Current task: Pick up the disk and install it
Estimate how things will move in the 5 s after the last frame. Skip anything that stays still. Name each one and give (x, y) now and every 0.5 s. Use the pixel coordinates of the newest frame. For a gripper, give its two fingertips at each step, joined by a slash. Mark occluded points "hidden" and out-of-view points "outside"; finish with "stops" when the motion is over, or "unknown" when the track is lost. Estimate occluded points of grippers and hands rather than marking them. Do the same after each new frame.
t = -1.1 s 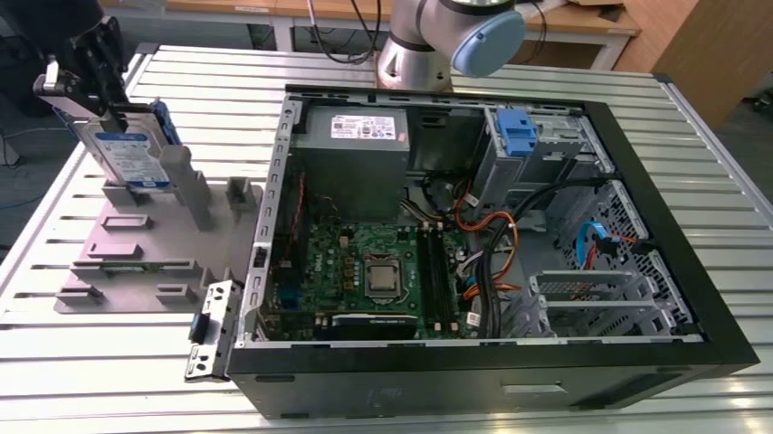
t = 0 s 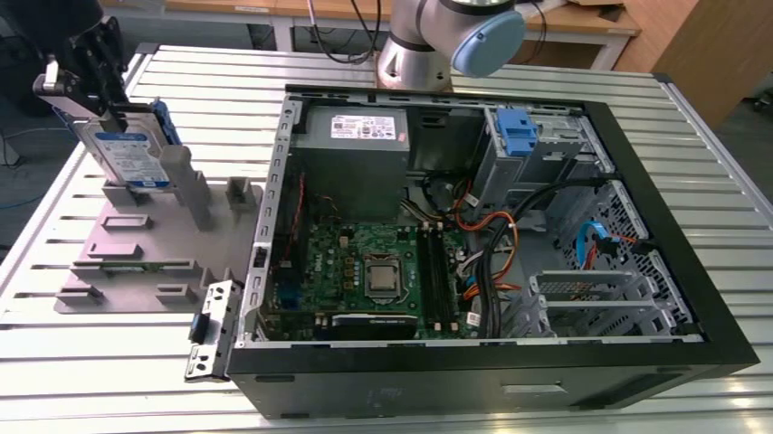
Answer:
hard disk in blue caddy: (132, 149) (127, 142) (123, 135) (118, 128) (114, 121) (109, 114) (106, 109) (105, 107) (103, 105) (98, 97) (95, 91)
gripper: (123, 122)/(116, 136) (122, 120)/(115, 135) (117, 112)/(110, 127) (110, 99)/(102, 114) (102, 86)/(94, 101) (98, 79)/(90, 94) (94, 72)/(86, 87) (94, 72)/(86, 87) (93, 69)/(84, 84) (87, 59)/(78, 74) (82, 49)/(72, 64)

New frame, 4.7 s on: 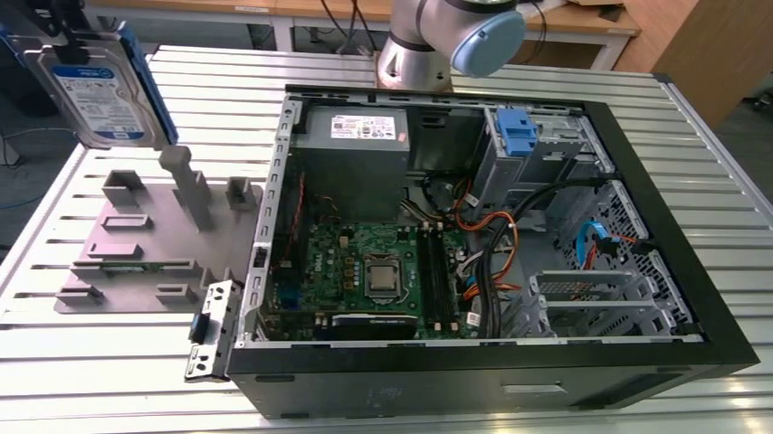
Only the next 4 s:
hard disk in blue caddy: (97, 94) (94, 89) (91, 85) (88, 80) (85, 76) (83, 73) (81, 70) (75, 59) (71, 53)
gripper: (85, 55)/(76, 70) (80, 46)/(70, 61) (75, 37)/(65, 52) (72, 32)/(62, 47) (72, 32)/(62, 47) (71, 32)/(61, 47) (68, 26)/(57, 41) (60, 14)/(49, 28) (53, 0)/(41, 15)

